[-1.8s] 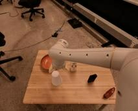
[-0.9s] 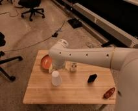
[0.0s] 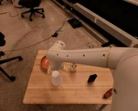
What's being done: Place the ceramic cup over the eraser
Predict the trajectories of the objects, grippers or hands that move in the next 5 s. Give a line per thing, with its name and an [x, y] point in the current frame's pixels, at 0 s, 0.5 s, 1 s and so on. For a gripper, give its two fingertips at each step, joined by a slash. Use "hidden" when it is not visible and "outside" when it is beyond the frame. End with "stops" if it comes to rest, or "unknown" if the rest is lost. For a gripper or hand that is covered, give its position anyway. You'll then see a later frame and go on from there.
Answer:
robot's right gripper: [65, 71]/[49, 73] [63, 72]/[47, 75] [61, 73]/[46, 76] [60, 74]/[45, 77] [60, 74]/[44, 78] [59, 74]/[44, 78] [59, 74]/[44, 78] [58, 74]/[43, 78] stops

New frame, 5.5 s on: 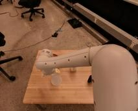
white ceramic cup: [56, 78] [56, 78] [56, 78] [56, 78] [56, 78] [56, 78] [56, 78] [58, 78] [60, 77] [63, 76] [65, 75]
robot's right gripper: [57, 73]/[43, 78] [57, 73]/[42, 78] [57, 73]/[42, 78] [57, 73]/[42, 78] [57, 73]/[42, 78] [57, 73]/[42, 77] [57, 73]/[42, 78] [59, 73]/[45, 77] [60, 74]/[46, 77] [57, 76]/[50, 78] [54, 76]/[53, 77]

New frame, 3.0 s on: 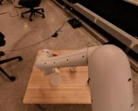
white ceramic cup: [56, 78] [58, 78] [60, 77] [63, 76] [65, 75] [67, 75] [69, 74] [72, 73] [74, 72] [76, 72] [79, 71]
robot's right gripper: [57, 73]/[42, 78] [59, 73]/[45, 77] [60, 74]/[46, 77] [57, 76]/[50, 78] [54, 76]/[53, 77] [54, 75]/[53, 75] [59, 74]/[55, 75] [64, 73]/[60, 74] [71, 71]/[66, 71] [76, 69]/[72, 69] [81, 67]/[77, 68]

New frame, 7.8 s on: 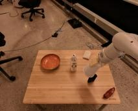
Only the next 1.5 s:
white ceramic cup: [91, 70] [93, 70] [95, 71] [96, 71]
robot's right gripper: [95, 66]/[91, 66] [97, 67]/[93, 67] [98, 67]/[94, 67] [99, 68]/[95, 68]

